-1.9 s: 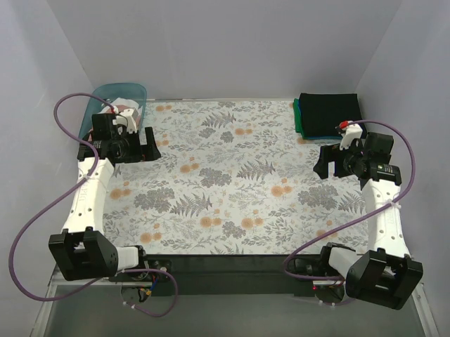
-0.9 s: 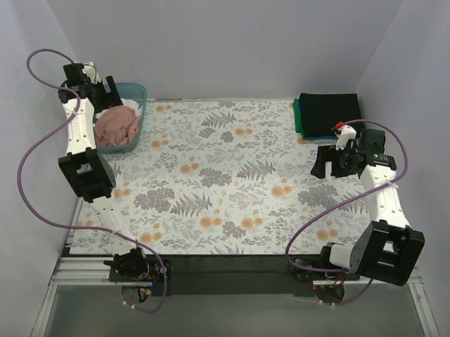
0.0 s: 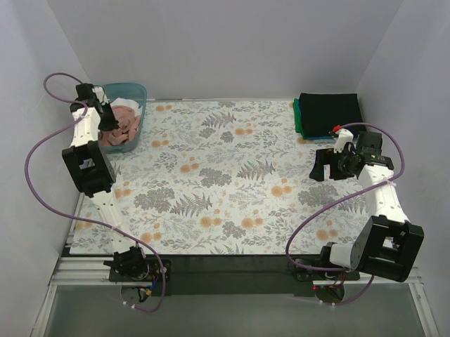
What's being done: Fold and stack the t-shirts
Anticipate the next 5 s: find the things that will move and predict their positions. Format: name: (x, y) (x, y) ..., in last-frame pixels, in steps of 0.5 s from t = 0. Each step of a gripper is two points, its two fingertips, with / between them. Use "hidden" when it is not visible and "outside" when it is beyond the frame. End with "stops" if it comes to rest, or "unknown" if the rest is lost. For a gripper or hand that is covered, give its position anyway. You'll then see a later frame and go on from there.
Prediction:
pink t-shirt: (117, 126) (108, 97) (156, 90) (199, 138) (215, 173) (215, 173) (215, 173) (223, 171) (230, 172) (233, 175) (232, 170)
robot's left gripper: (121, 126)/(121, 125) (97, 62)/(97, 61) (125, 12)/(125, 11) (154, 119)/(155, 101) (178, 164)/(186, 157) (196, 169)/(206, 169) (212, 171)/(221, 172) (205, 148)/(205, 148) (216, 158)/(229, 160) (232, 176)/(236, 179) (196, 148)/(196, 148)
robot's right gripper: (310, 174)/(331, 172) (310, 174)/(331, 172) (311, 173)/(331, 170) (309, 173)/(329, 169) (279, 179)/(289, 174) (249, 193)/(256, 188) (238, 194)/(242, 191) (255, 188)/(255, 188) (277, 194)/(277, 194) (281, 196)/(281, 196) (295, 194)/(295, 194)

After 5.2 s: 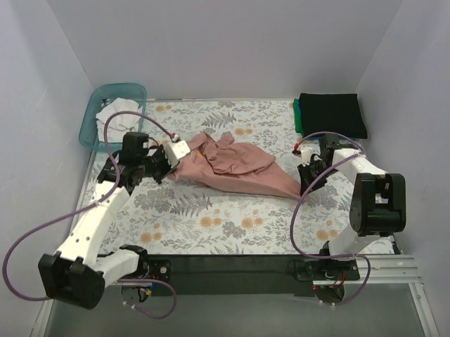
pink t-shirt: (231, 168) (233, 175) (236, 172) (238, 171) (237, 179) (237, 179) (234, 180) (231, 176) (229, 168) stops
robot's left gripper: (178, 174)/(178, 174) (172, 185)/(172, 185) (157, 102)/(157, 102) (164, 199)/(164, 199) (164, 206)/(164, 206) (165, 206)/(165, 206) (162, 189)/(168, 189) (165, 191)/(165, 191) (167, 156)/(169, 155) (161, 183)/(166, 183) (164, 205)/(171, 206)
robot's right gripper: (302, 194)/(302, 194) (308, 176)/(308, 176) (325, 101)/(325, 101) (298, 199)/(304, 196) (296, 208)/(299, 203) (296, 228)/(297, 221) (298, 222)/(298, 222) (301, 217)/(301, 217) (300, 196)/(300, 196) (297, 202)/(297, 202) (297, 205)/(297, 205)

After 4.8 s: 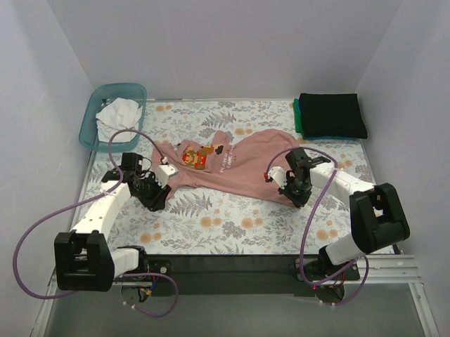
pink t-shirt: (231, 167) (231, 167) (231, 167) (235, 163) (218, 126) (232, 98) (230, 159) (234, 214) (227, 201) stops
robot's left gripper: (162, 208)/(168, 209) (166, 205)/(173, 207) (169, 200)/(172, 201) (161, 167)/(161, 167) (139, 86)/(139, 86) (56, 38)/(56, 38) (35, 39)/(35, 39) (150, 128)/(150, 128) (162, 128)/(162, 128) (162, 127)/(162, 127) (163, 122)/(163, 122)
robot's right gripper: (297, 205)/(297, 205) (297, 205)/(297, 205) (296, 206)/(296, 206) (300, 182)/(300, 182) (332, 103)/(332, 103) (434, 45)/(434, 45) (449, 31)/(449, 31) (313, 132)/(313, 132) (299, 127)/(299, 127) stops

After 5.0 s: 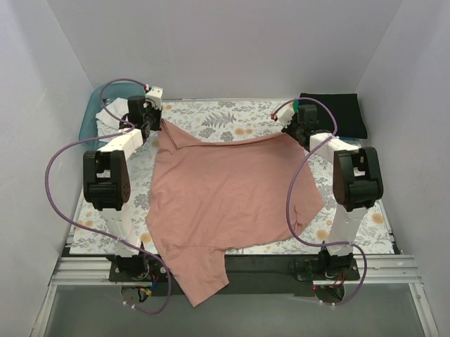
robot's left gripper: (163, 121)/(163, 121) (161, 128)/(170, 123) (149, 172)/(152, 168) (153, 189)/(157, 184) (155, 172)/(158, 168) (164, 169)/(164, 169) (192, 174)/(194, 173) (183, 160)/(189, 157) (177, 171)/(184, 166) (179, 178)/(180, 178) (152, 185)/(152, 185)
robot's right gripper: (298, 128)/(298, 128) (296, 130)/(301, 124) (284, 144)/(287, 140) (270, 162)/(272, 160) (271, 167)/(273, 165) (271, 168)/(273, 166) (272, 170)/(274, 168) (273, 173)/(274, 172) (275, 177)/(276, 175) stops

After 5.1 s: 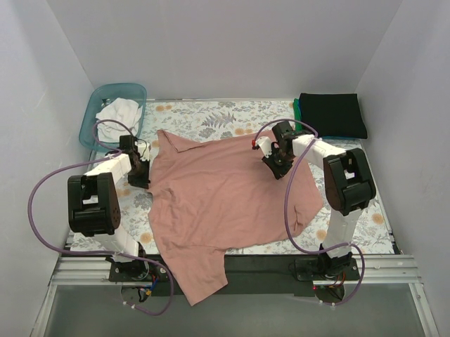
pink t-shirt: (227, 200) (227, 200) (226, 199) (225, 198) (219, 178) stops
robot's left gripper: (151, 187)/(151, 187) (144, 166)/(149, 163) (165, 154)/(166, 152) (163, 152)/(164, 151) (162, 134)/(167, 128) (158, 148)/(166, 142) (159, 180)/(167, 174) (159, 179)/(167, 173) (157, 181)/(165, 175) (155, 182)/(163, 177) (157, 163)/(165, 157)
robot's right gripper: (277, 178)/(278, 177) (280, 175)/(282, 174) (272, 149)/(273, 148) (272, 149)/(273, 148) (271, 134)/(277, 131) (283, 160)/(287, 157) (286, 192)/(291, 188) (286, 196)/(289, 194) (298, 197)/(298, 197) (316, 219)/(316, 218) (308, 186)/(314, 181)

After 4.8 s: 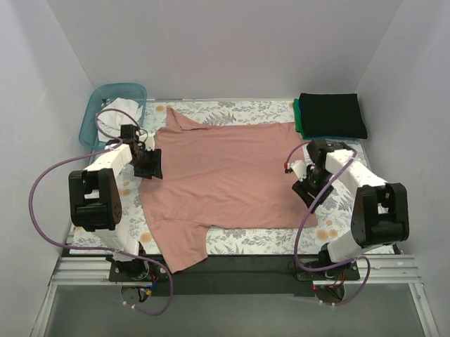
pink t-shirt: (221, 180) (221, 180) (219, 173) (220, 166) (220, 164) (220, 164) (220, 164) (220, 164) (220, 164) (220, 165) (220, 168)
robot's left gripper: (157, 180)/(165, 174) (163, 143)/(168, 138) (165, 145)/(169, 141) (165, 132)/(172, 124) (155, 165)/(169, 160) (156, 189)/(171, 186) (155, 194)/(170, 192) (156, 210)/(167, 211) (159, 222)/(167, 225) (160, 223)/(160, 223) (159, 215)/(159, 215)
robot's right gripper: (311, 212)/(319, 203) (291, 159)/(294, 157) (283, 144)/(287, 143) (277, 135)/(288, 129) (292, 177)/(300, 168) (305, 211)/(310, 203) (304, 213)/(308, 205) (308, 207)/(308, 207) (308, 206)/(308, 206) (309, 204)/(309, 204) (317, 200)/(317, 200)

